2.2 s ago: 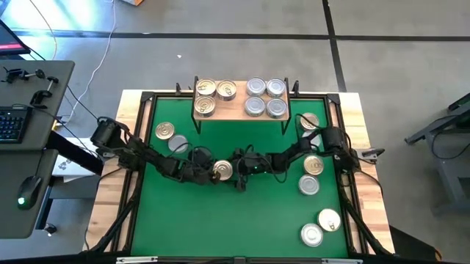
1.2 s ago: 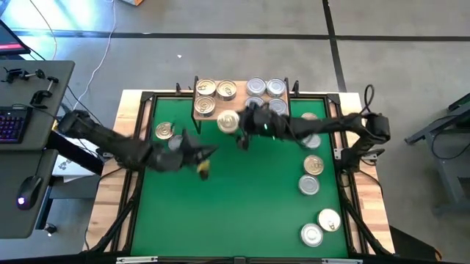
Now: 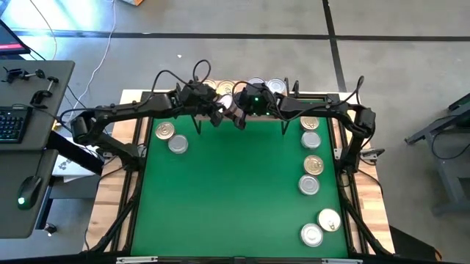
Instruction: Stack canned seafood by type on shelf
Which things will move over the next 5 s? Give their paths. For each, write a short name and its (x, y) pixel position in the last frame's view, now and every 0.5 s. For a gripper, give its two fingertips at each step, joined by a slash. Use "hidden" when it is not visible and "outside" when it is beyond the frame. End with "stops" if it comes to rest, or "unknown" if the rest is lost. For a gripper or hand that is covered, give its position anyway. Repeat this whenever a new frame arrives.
silver can: (178, 144) (178, 144) (178, 144) hidden (178, 144) hidden (217, 183) (224, 190) (227, 188) (227, 185) (227, 184)
robot's left gripper: (222, 106)/(222, 106) (221, 105)/(221, 105) (228, 101)/(228, 101) (208, 121)/(208, 121) (176, 145)/(176, 145) (177, 141)/(177, 141) (208, 171)/(208, 171) (216, 184)/(216, 184) (217, 197)/(217, 197) (226, 196)/(226, 196) (216, 201)/(216, 201)
robot's right gripper: (225, 115)/(231, 98) (228, 119)/(233, 102) (230, 116)/(235, 99) (239, 148)/(240, 128) (258, 196)/(259, 176) (257, 188)/(260, 169) (257, 188)/(260, 169) (255, 190)/(258, 172) (231, 199)/(230, 180) (230, 193)/(231, 177) (246, 190)/(248, 177)

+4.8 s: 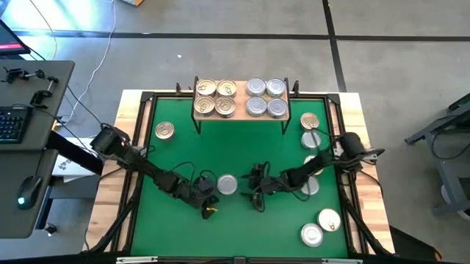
silver can: (227, 184) (227, 184) (226, 182) (232, 176) (241, 167) (250, 158) (256, 143) (256, 143) (254, 149) (252, 167) (250, 189)
robot's left gripper: (215, 201)/(215, 201) (214, 198)/(214, 198) (213, 186)/(213, 186) (220, 174)/(220, 174) (207, 177)/(207, 177) (224, 176)/(224, 176) (234, 151)/(234, 151) (233, 161)/(233, 161) (230, 163)/(230, 163) (228, 165)/(228, 165) (234, 185)/(234, 185)
robot's right gripper: (239, 193)/(240, 178) (243, 192)/(244, 177) (232, 195)/(231, 176) (229, 189)/(230, 171) (235, 187)/(237, 172) (252, 162)/(257, 145) (263, 151)/(265, 135) (258, 155)/(261, 148) (254, 140)/(254, 140) (247, 172)/(247, 172) (254, 190)/(254, 188)

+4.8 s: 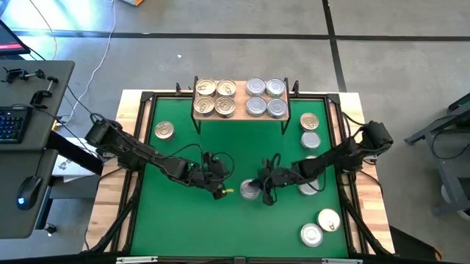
robot's left gripper: (229, 173)/(229, 173) (238, 187)/(238, 187) (244, 184)/(244, 184) (246, 184)/(246, 184) (247, 185)/(247, 185) (238, 175)/(238, 175) (230, 178)/(230, 178) (235, 182)/(235, 182) (235, 190)/(235, 190) (239, 187)/(239, 187) (242, 187)/(242, 187)
robot's right gripper: (248, 184)/(248, 184) (261, 200)/(260, 189) (263, 197)/(263, 184) (261, 191)/(261, 182) (258, 190)/(258, 184) (250, 186)/(251, 181) (257, 184)/(258, 179) (257, 184)/(258, 179) (255, 192)/(255, 187) (255, 190)/(255, 185) (243, 184)/(244, 179)

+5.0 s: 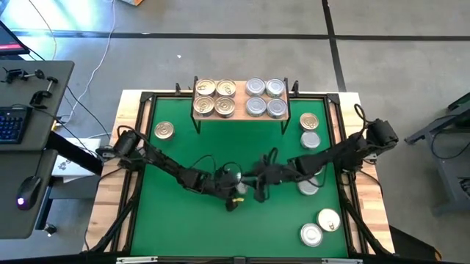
silver can: (243, 183) (247, 176) (248, 177) (247, 178) (246, 181) (248, 180) (255, 174) (272, 113) (277, 81) stops
robot's left gripper: (242, 187)/(242, 187) (242, 188)/(242, 188) (231, 186)/(231, 186) (236, 177)/(236, 177) (241, 174)/(241, 174) (232, 175)/(232, 175) (224, 172)/(224, 172) (240, 129)/(240, 129) (256, 86)/(256, 86) (261, 86)/(261, 86) (263, 84)/(263, 84)
robot's right gripper: (243, 184)/(244, 179) (244, 185)/(245, 179) (260, 179)/(261, 174) (261, 186)/(263, 173) (248, 190)/(249, 172) (246, 191)/(248, 176) (253, 187)/(257, 170) (271, 114)/(279, 98) (273, 88)/(282, 77) stops

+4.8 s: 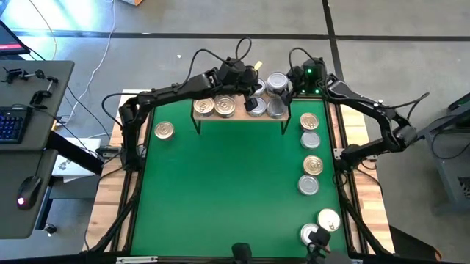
robot's left gripper: (261, 86)/(261, 86) (272, 85)/(272, 85) (273, 80)/(273, 80) (272, 83)/(272, 83) (270, 85)/(270, 85) (270, 85)/(270, 85) (270, 85)/(270, 85) (270, 85)/(270, 85) (277, 88)/(277, 88) (274, 101)/(274, 101) (275, 148)/(275, 148)
robot's right gripper: (273, 90)/(283, 77) (274, 92)/(283, 79) (272, 93)/(281, 80) (272, 94)/(280, 81) (272, 94)/(281, 81) (272, 94)/(281, 81) (273, 94)/(281, 81) (276, 93)/(284, 79) (285, 88)/(295, 75) (290, 122)/(300, 106) (289, 169)/(295, 151)

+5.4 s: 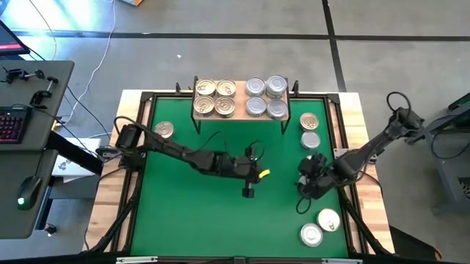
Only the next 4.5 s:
silver can: (308, 185) hidden hidden hidden hidden hidden (305, 180) (288, 185) (282, 186) (281, 186)
robot's left gripper: (269, 173)/(269, 173) (253, 173)/(253, 173) (252, 174)/(252, 174) (252, 174)/(252, 174) (252, 174)/(252, 174) (252, 174)/(252, 174) (252, 174)/(252, 174) (252, 173)/(252, 173) (252, 173)/(252, 173) (250, 177)/(250, 177)
robot's right gripper: (294, 183)/(302, 166) (297, 192)/(303, 177) (297, 187)/(301, 178) (294, 179)/(295, 176) (297, 178)/(297, 177) (297, 179)/(298, 178) (305, 181)/(305, 180) (290, 184)/(291, 183) (285, 186)/(285, 185) (294, 194)/(295, 188)

